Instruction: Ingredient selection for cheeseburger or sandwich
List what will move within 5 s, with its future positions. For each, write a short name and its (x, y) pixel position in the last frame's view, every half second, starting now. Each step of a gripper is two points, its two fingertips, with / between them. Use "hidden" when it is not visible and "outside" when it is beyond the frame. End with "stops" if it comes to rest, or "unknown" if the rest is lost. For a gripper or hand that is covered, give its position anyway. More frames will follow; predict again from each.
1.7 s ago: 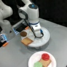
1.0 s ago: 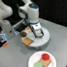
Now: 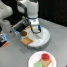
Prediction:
gripper: (34, 34)/(32, 29) (31, 33)/(30, 27) (26, 36)/(27, 29) (25, 35)/(29, 28) (24, 33)/(28, 26) (21, 35)/(26, 27) (20, 39)/(25, 30) (16, 42)/(21, 34) (17, 44)/(22, 36) (20, 45)/(23, 37) (20, 46)/(23, 38)

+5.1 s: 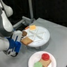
toy bread slice: (27, 41) (27, 41) (27, 41) (27, 41) (27, 41) (27, 41) (27, 41) (27, 41) (27, 40) (27, 40) (26, 39)
gripper: (20, 46)/(23, 38) (21, 46)/(24, 38) (23, 46)/(24, 38) (23, 45)/(25, 37) (24, 44)/(25, 36) (25, 44)/(26, 36) (25, 44)/(26, 36) (25, 43)/(26, 38) (26, 41)/(26, 40) (26, 41)/(26, 40) (25, 40)/(25, 39)

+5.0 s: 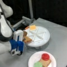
toy bread slice: (26, 39) (26, 38) (26, 38) (32, 41) (36, 49) (39, 51) (41, 52) (42, 55) (42, 56) (42, 56) (43, 57)
gripper: (25, 40)/(25, 39) (25, 39)/(25, 38) (25, 39)/(26, 38) (30, 42)/(31, 41) (34, 50)/(35, 49) (37, 52)/(38, 51) (39, 54)/(39, 53) (39, 56)/(40, 55) (40, 56)/(41, 55) (40, 57)/(41, 56) (40, 58)/(41, 57)

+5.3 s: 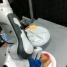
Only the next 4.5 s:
toy bread slice: (43, 57) (43, 57) (44, 58) (45, 58) stops
red tomato slice: (46, 57) (45, 56) (45, 55) (45, 55) stops
gripper: (41, 58)/(41, 57) (41, 58)/(42, 57) (42, 58)/(43, 57) (42, 61)/(44, 55) (41, 62)/(44, 54) outside/(44, 58) outside/(43, 60) (37, 63)/(44, 53) (36, 57)/(42, 48) (33, 48)/(40, 40)

